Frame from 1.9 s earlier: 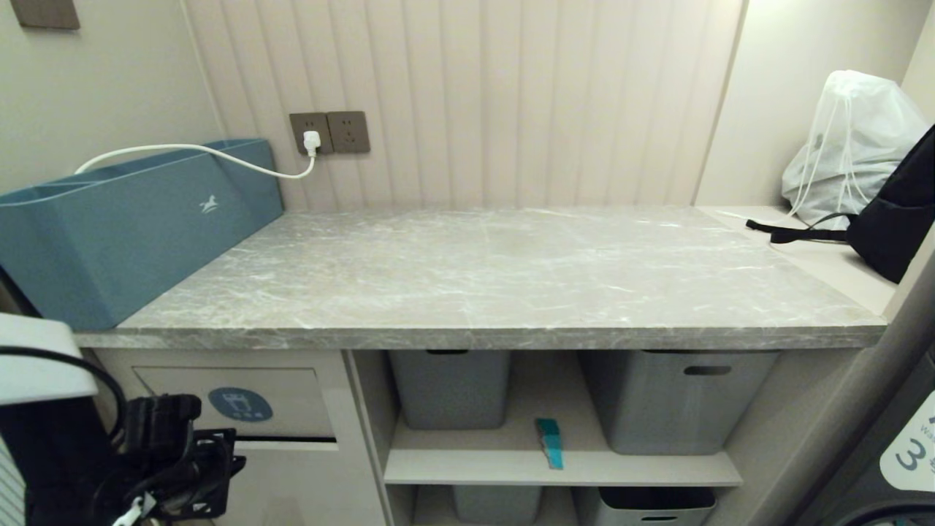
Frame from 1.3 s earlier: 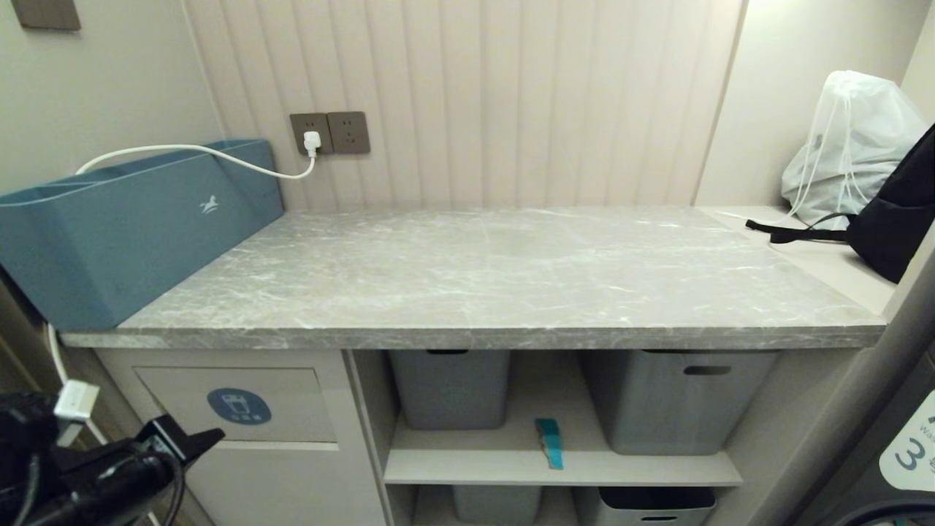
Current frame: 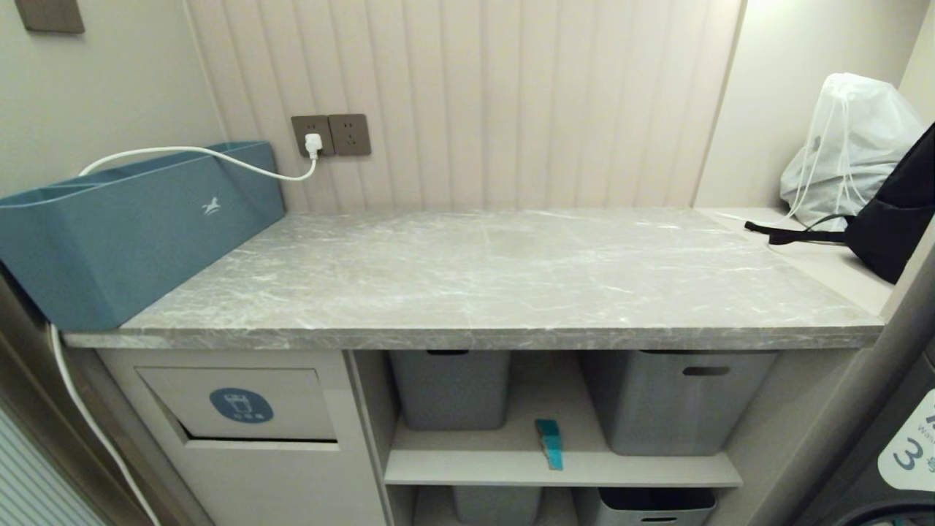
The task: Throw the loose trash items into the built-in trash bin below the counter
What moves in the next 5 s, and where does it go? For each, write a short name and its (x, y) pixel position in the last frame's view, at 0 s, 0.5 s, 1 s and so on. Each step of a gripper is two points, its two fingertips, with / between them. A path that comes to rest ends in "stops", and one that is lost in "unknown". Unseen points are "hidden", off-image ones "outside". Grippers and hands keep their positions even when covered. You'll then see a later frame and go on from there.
teal wrapper: (549, 443) (550, 439) (551, 435) (553, 419) (556, 396) stops
trash bin flap with blue sticker: (237, 403) (235, 398) (233, 392) (222, 369) (207, 337) (202, 326) stops

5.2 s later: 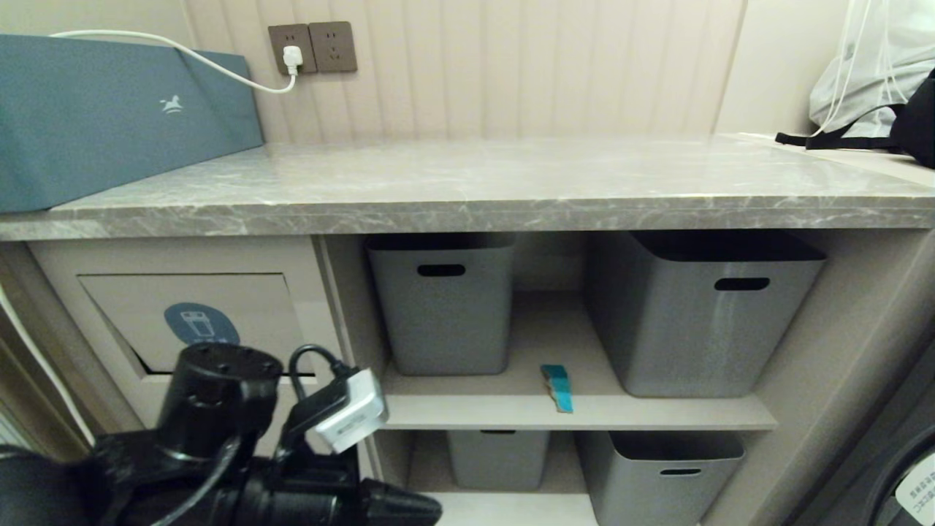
robot's left gripper: (432, 506)/(433, 510) (513, 422)/(515, 423) (553, 424)/(555, 425) (537, 408)/(571, 422) (543, 378)/(592, 393) (532, 397)/(590, 412) (431, 461)/(505, 478) (226, 480)/(303, 480) outside outside outside

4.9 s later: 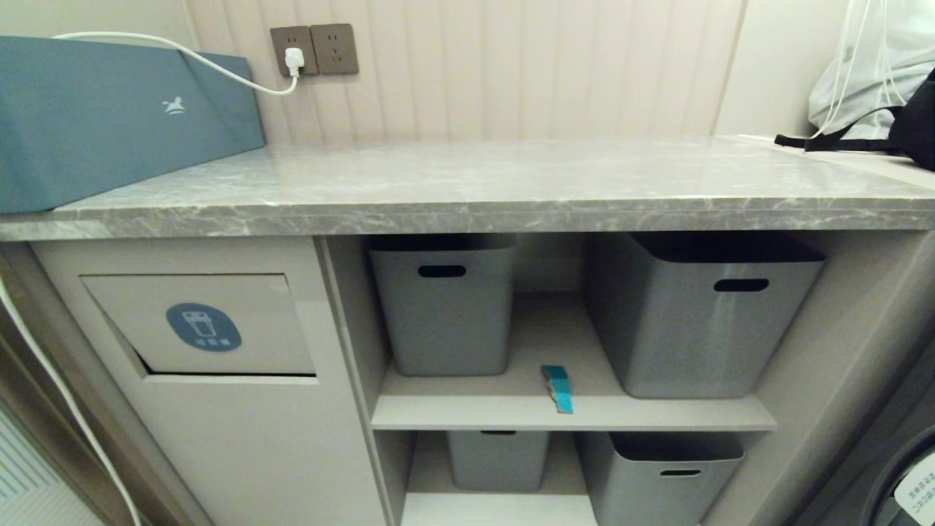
teal wrapper: (557, 389) (527, 386) (494, 386) (470, 387) (470, 387) (470, 383) (469, 370) (469, 363) (469, 358) stops
trash bin flap with blue sticker: (202, 326) (148, 343) (85, 369) (41, 389) (41, 389) (35, 390) (21, 390) (16, 393) (13, 398) stops

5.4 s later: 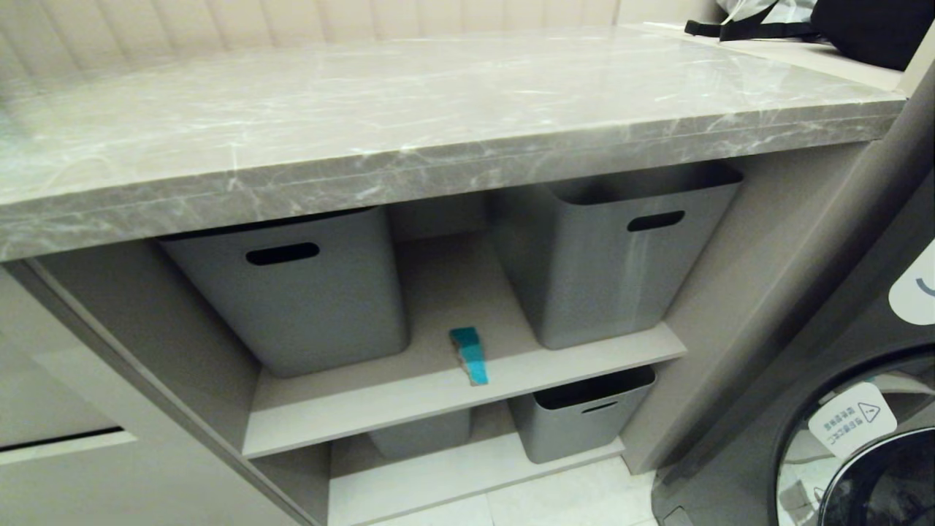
robot's left gripper: outside outside (321, 513)/outside (401, 455)/(446, 515) (448, 414)/(512, 438) (445, 377)/(510, 383) (457, 355)/(517, 350) (444, 356)/(501, 347) (444, 358)/(500, 349) (450, 356)/(501, 347) (477, 352)/(480, 351)

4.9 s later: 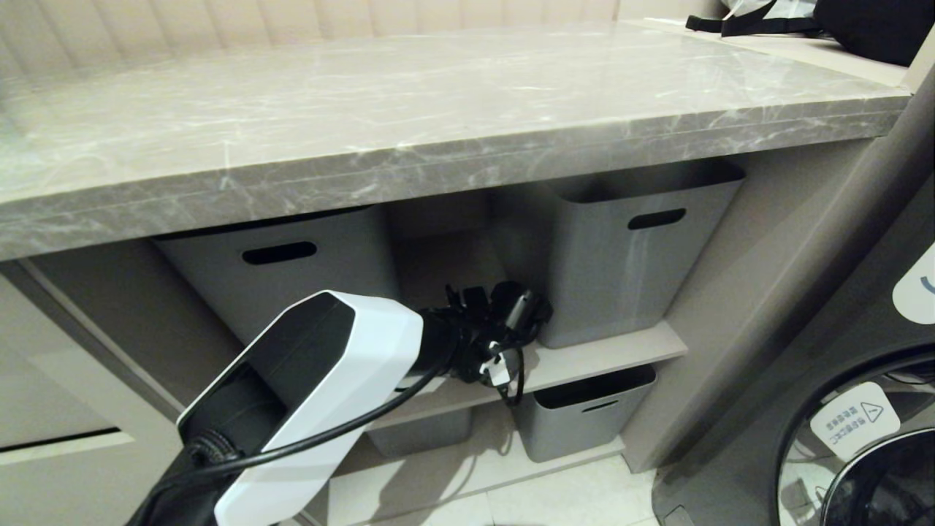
teal wrapper: hidden hidden hidden hidden hidden (131, 488) (4, 513) hidden hidden hidden hidden
robot's left gripper: (466, 354)/(491, 349) (479, 353)/(482, 353) (448, 396)/(451, 396) (369, 476)/(373, 476) outside outside outside outside outside outside outside

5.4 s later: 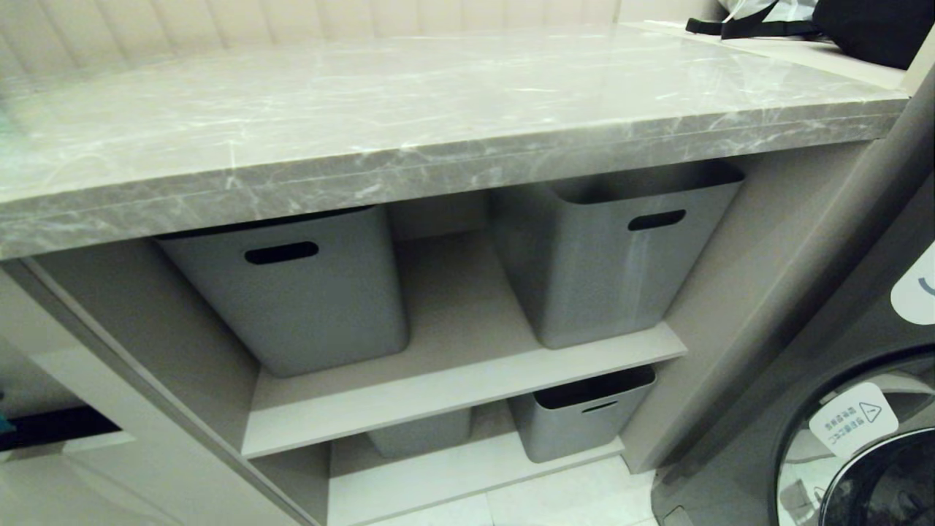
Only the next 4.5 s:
trash bin flap with blue sticker: (9, 381) (6, 365) (3, 348) hidden hidden hidden hidden hidden hidden (12, 394)
robot's left gripper: outside outside outside outside (4, 419)/(8, 346) (15, 411)/(23, 336) (15, 418)/(26, 341) outside outside outside

